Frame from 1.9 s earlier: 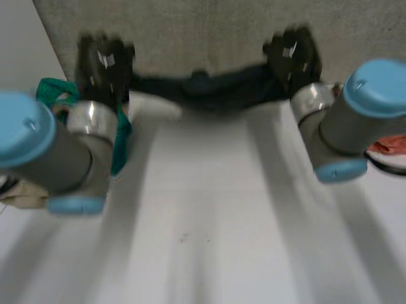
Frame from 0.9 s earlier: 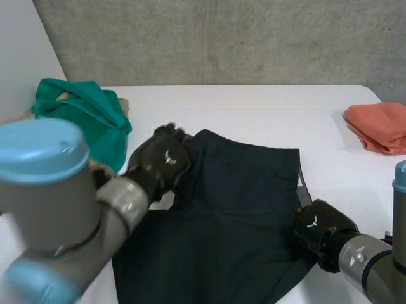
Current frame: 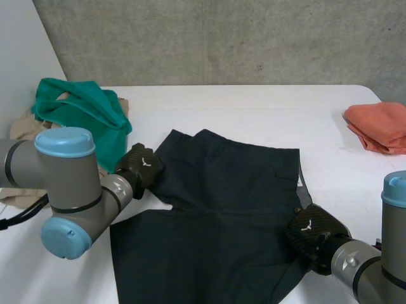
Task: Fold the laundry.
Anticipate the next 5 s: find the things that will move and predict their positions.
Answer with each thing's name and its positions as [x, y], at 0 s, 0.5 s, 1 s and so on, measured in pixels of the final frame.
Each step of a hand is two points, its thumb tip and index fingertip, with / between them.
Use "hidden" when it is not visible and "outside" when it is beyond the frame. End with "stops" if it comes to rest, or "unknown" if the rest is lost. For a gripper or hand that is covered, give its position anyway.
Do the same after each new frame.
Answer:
dark navy shorts: [213, 225] [211, 225] [212, 214] [213, 212] [213, 212] [220, 188] [224, 166] [224, 165] [226, 170] [228, 175] [228, 175]
left robot hand: [154, 183]/[161, 170] [126, 192]/[149, 150] [133, 258]/[160, 212] [151, 280]/[171, 248] [157, 290]/[171, 271] [161, 197]/[171, 183] [177, 125]/[187, 89] [178, 121]/[188, 66] [166, 122]/[174, 59] [154, 122]/[160, 53] [214, 155]/[232, 108]
right robot hand: [297, 253]/[286, 236] [294, 242]/[282, 224] [282, 202]/[272, 186] [285, 195]/[275, 179] [286, 197]/[276, 181] [285, 168]/[276, 151] [290, 145]/[279, 111] [270, 151]/[255, 107] [234, 165]/[212, 125] [197, 179]/[169, 142] [271, 174]/[258, 122]

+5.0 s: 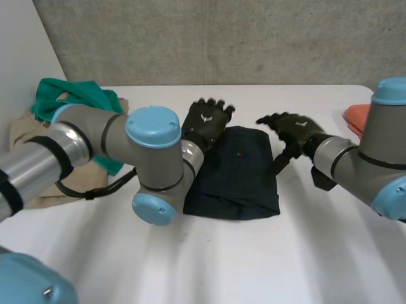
dark navy shorts: [228, 175] [228, 175] [228, 175] [227, 175] [223, 164] [323, 64] [356, 62] [367, 91] [378, 120] [381, 125] [381, 125]
green towel: [86, 120] [86, 120] [86, 120] [86, 120] [86, 120] [86, 120] [86, 120] [86, 120] [86, 120] [86, 120] [95, 99]
left robot hand: [214, 155]/[232, 108] [201, 193]/[209, 152] [240, 164]/[284, 97] [245, 160]/[296, 90] [240, 159]/[292, 87] [230, 126]/[278, 43] [229, 106]/[273, 24] [231, 92]/[272, 13] [233, 77]/[270, 2] [114, 108]/[135, 70] [94, 99]/[107, 73]
right robot hand: [271, 174]/[258, 122] [271, 189]/[259, 143] [250, 227]/[237, 169] [245, 218]/[237, 168] [242, 176]/[233, 145] [351, 65]/[341, 38] outside outside outside [340, 142]/[321, 87] [302, 198]/[267, 143]

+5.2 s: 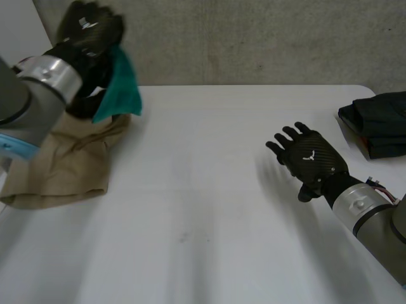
green towel: [101, 85] [178, 173] [186, 187] [184, 186] [187, 187] [187, 184] [228, 133] [244, 109] [237, 78] [236, 201] [232, 138]
left robot hand: [108, 67]/[120, 44] [231, 150]/[263, 91] [173, 180]/[213, 128] [164, 189]/[190, 156] [174, 187]/[190, 171] [164, 172]/[179, 154] [73, 84]/[83, 65] [94, 125]/[102, 111] outside [105, 244]/[116, 226] [112, 95]/[119, 79]
right robot hand: [303, 199]/[268, 144] [330, 181]/[312, 122] [287, 238]/[271, 171] [240, 255]/[217, 193] [233, 250]/[213, 205] [227, 217]/[215, 195] [403, 68]/[393, 51] [388, 96]/[376, 80] outside [382, 212]/[367, 196] [362, 110]/[354, 92]

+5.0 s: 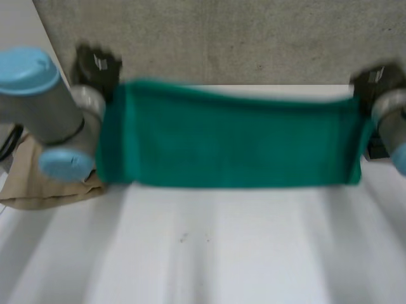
green towel: [232, 138] [232, 33] [225, 162] [237, 194] [232, 181] [232, 181] [242, 182] [266, 191] [219, 193] [238, 195] [211, 200]
left robot hand: [112, 95]/[119, 79] [100, 47]/[103, 30] [121, 177]/[129, 162] [116, 191]/[128, 172] [137, 153]/[147, 118] [123, 166]/[134, 105] [127, 170]/[138, 111] [115, 160]/[125, 95] [117, 164]/[128, 99] [136, 162]/[150, 96] [134, 152]/[147, 83]
right robot hand: [362, 110]/[354, 92] [364, 42]/[362, 24] [337, 179]/[325, 163] [365, 192]/[350, 174] [332, 147]/[323, 114] [358, 198]/[341, 158] [381, 189]/[370, 172] [322, 136]/[308, 116] [193, 201]/[166, 165] [304, 187]/[293, 167] [204, 209]/[173, 168]

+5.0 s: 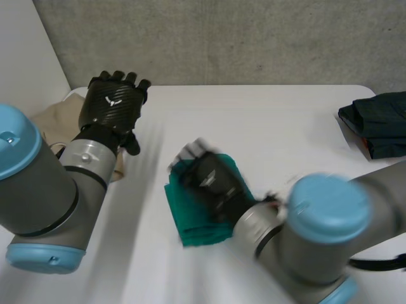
green towel: [211, 200] [212, 204] [212, 204] [209, 204] [209, 203] [209, 201] [208, 199] [209, 191] [211, 182] [275, 156] [340, 130]
left robot hand: [134, 152]/[147, 83] [166, 203]/[174, 144] [189, 205]/[207, 144] [220, 166]/[261, 100] [220, 171]/[260, 106] [218, 172]/[257, 106] [217, 173]/[253, 107] [214, 171]/[251, 106] [210, 168]/[248, 105] [206, 148]/[241, 77] [202, 127]/[233, 50]
right robot hand: [204, 209]/[173, 168] [230, 218]/[205, 172] [244, 226]/[219, 174] [235, 244]/[204, 194] [233, 236]/[205, 190] [232, 233]/[205, 190] [231, 230]/[205, 189] [228, 217]/[206, 183] [223, 201]/[208, 176] outside outside

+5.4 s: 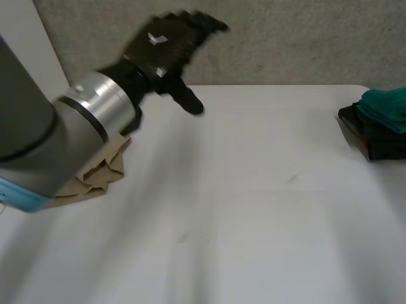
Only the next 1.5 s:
tan shorts: [67, 153] [67, 153] [126, 130] [228, 225]
left robot hand: [199, 111]/[227, 28] [65, 160]/[83, 122] [150, 85]/[155, 63] [229, 189]/[268, 128]
right robot hand: outside [273, 189]/[232, 139] [311, 167]/[278, 111] [348, 132]/[325, 70]

